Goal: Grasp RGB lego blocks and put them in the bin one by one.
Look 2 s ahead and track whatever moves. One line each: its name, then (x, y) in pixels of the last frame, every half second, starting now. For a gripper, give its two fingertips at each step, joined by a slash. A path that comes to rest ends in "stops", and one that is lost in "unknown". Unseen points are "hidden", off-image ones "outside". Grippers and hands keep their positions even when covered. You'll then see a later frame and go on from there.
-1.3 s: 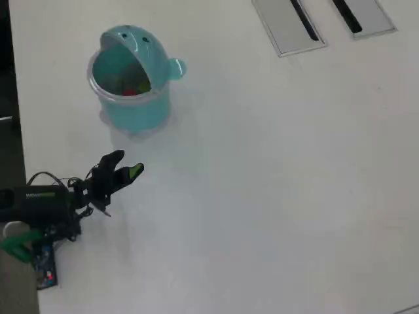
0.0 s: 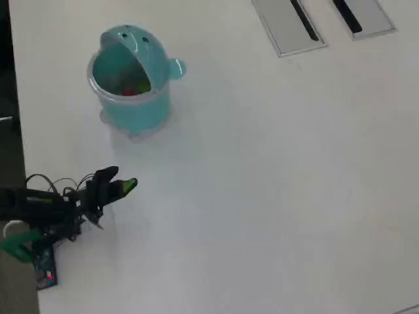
gripper: (126, 170)/(134, 178) (141, 183)/(141, 191) (141, 194)/(136, 202) (140, 197)/(134, 205) (140, 198)/(134, 206)

